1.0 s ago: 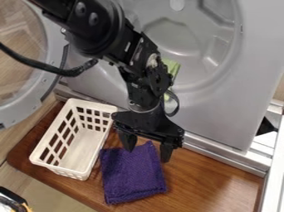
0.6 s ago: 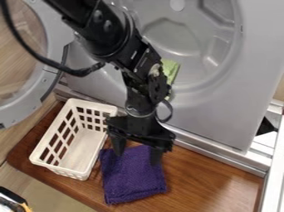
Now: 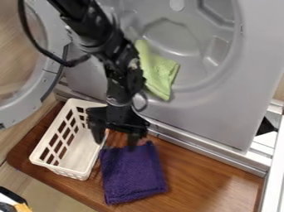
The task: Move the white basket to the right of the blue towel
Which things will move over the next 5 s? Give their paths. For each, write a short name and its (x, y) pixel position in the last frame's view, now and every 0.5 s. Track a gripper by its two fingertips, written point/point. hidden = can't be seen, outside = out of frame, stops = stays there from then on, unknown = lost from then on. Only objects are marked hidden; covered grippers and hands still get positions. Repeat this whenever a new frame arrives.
white plastic basket: (76, 139) (76, 139) (80, 142) (79, 143) (87, 145) (114, 148) (184, 167) (211, 183) (212, 184) stops
dark blue towel: (132, 173) (132, 173) (137, 174) (139, 175) (145, 177) stops
black robot gripper: (99, 143)/(131, 150) (96, 147)/(121, 151) (102, 148)/(111, 150) (99, 146)/(109, 149) (106, 143)/(117, 147) (136, 147)/(148, 152) (210, 172)/(224, 176) (232, 190)/(245, 194) (225, 189)/(248, 197) (217, 188)/(252, 200) (213, 188)/(254, 201)

